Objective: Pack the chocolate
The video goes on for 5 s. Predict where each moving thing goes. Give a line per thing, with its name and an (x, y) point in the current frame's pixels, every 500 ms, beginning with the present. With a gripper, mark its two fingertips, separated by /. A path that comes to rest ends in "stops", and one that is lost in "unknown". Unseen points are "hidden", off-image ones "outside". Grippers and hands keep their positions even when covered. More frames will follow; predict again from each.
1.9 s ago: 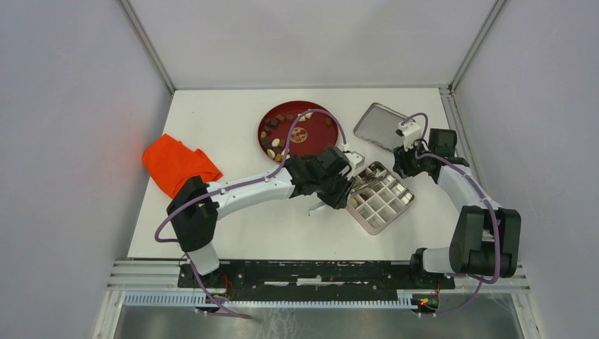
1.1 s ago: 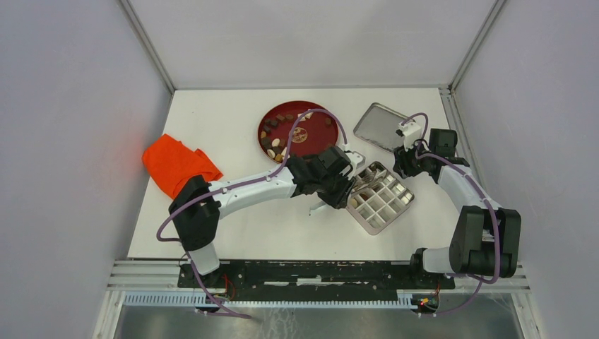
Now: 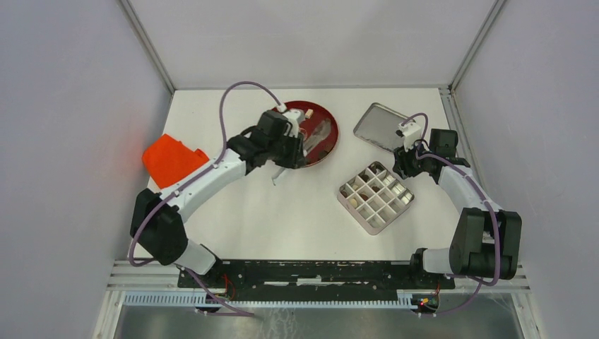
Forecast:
metal tongs: (301, 152) (295, 142) (288, 133) (286, 130) (285, 129) (285, 128) (285, 128) (285, 129) (284, 132) (282, 134) (282, 136)
robot's left gripper: (299, 162)/(306, 164) (282, 152)/(288, 152) (283, 139)/(290, 139) (285, 136)/(292, 137) (282, 134)/(290, 135) (282, 135)/(289, 136) (281, 136)/(289, 137) (282, 137)/(289, 139) (282, 138)/(289, 140) (279, 140)/(286, 142) (280, 143)/(286, 144)

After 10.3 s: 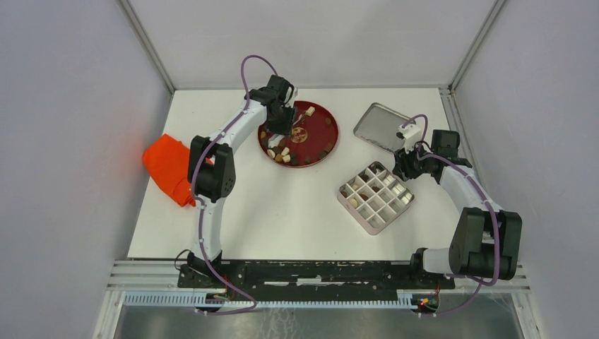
metal tongs: (286, 127) (286, 127) (286, 127) (285, 121) (284, 134) (286, 145) (287, 148) (287, 149) (289, 151) (293, 155) (304, 166)
white chocolate piece: (301, 117) (300, 115) (300, 115) (300, 104) (304, 114) (312, 123) (315, 125) (316, 126) (319, 129) (323, 132) (337, 143)
robot's left gripper: (283, 136)/(291, 138) (283, 137)/(290, 138) (283, 137)/(289, 138) (283, 129)/(289, 130) (282, 144)/(288, 145) (285, 157)/(291, 158) (287, 158)/(292, 159) (287, 161)/(292, 162) (288, 162)/(294, 163) (291, 164)/(296, 166) (310, 175)/(315, 177)
robot's right gripper: (393, 171)/(402, 165) (393, 171)/(402, 165) (393, 171)/(402, 165) (394, 171)/(403, 165) (393, 171)/(402, 165) (394, 173)/(403, 167) (397, 178)/(401, 175) (396, 179)/(402, 174) (396, 187)/(397, 185) (395, 171)/(395, 171) (389, 168)/(389, 168)

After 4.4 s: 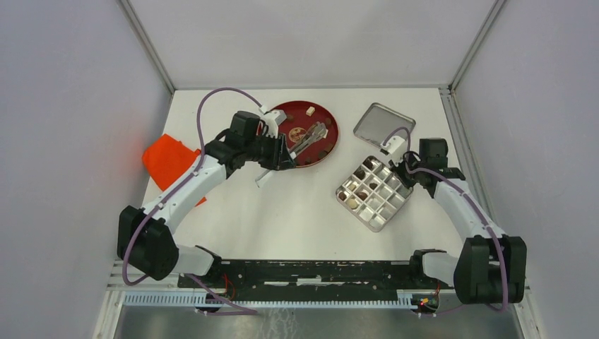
metal tongs: (291, 154) (302, 165) (314, 176) (323, 186) (326, 192) (327, 194) (328, 193) (327, 192) (326, 188) (323, 184) (308, 177)
divided tin box: (374, 193) (372, 191) (370, 190) (368, 188) (368, 188) (368, 188) (368, 188) (368, 189) (367, 192) (366, 196) (363, 201)
white chocolate piece: (321, 130) (335, 142) (350, 153) (361, 165) (361, 174) (361, 178) (361, 177) (362, 178) (363, 182) (364, 186) (360, 191)
robot's left gripper: (290, 164)/(295, 165) (307, 173)/(312, 175) (317, 190)/(321, 193) (321, 195)/(325, 198) (322, 201)/(327, 204) (323, 203)/(328, 206) (324, 202)/(329, 205) (324, 202)/(330, 205) (324, 201)/(330, 205) (321, 192)/(326, 195) (306, 187)/(312, 189)
robot's right gripper: (396, 174)/(396, 174) (390, 168)/(390, 168) (389, 168)/(389, 168) (389, 167)/(389, 167) (389, 167)/(389, 167) (389, 167)/(389, 167) (389, 167)/(389, 167) (388, 167)/(388, 167) (388, 168)/(388, 168) (385, 176)/(385, 176) (380, 188)/(388, 180)

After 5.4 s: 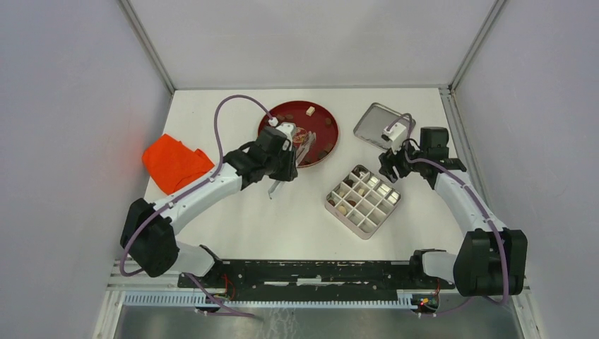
metal tongs: (292, 163) (271, 147) stops
robot's left gripper: (289, 172)/(296, 173) (267, 159)/(273, 159) (267, 158)/(273, 159) (266, 159)/(272, 161) (266, 157)/(273, 159) (265, 157)/(273, 159) (265, 157)/(273, 159) (264, 155)/(272, 157) (265, 156)/(272, 158) (265, 159)/(273, 161) (269, 160)/(276, 162)

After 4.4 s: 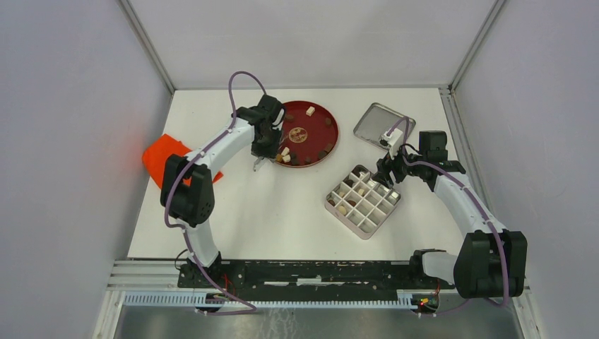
metal tongs: (271, 144) (272, 143) (274, 142) (293, 154) (316, 170) (340, 187) (342, 190) stops
robot's left gripper: (265, 159)/(273, 160) (268, 161)/(275, 163) (271, 157)/(278, 158) (279, 151)/(285, 153) (309, 172)/(315, 173) (337, 195)/(343, 198) (340, 201)/(346, 204) stops
robot's right gripper: (372, 177)/(382, 163) (372, 177)/(382, 163) (372, 177)/(382, 163) (372, 177)/(383, 163) (391, 168)/(406, 158) (397, 165)/(413, 156) stops

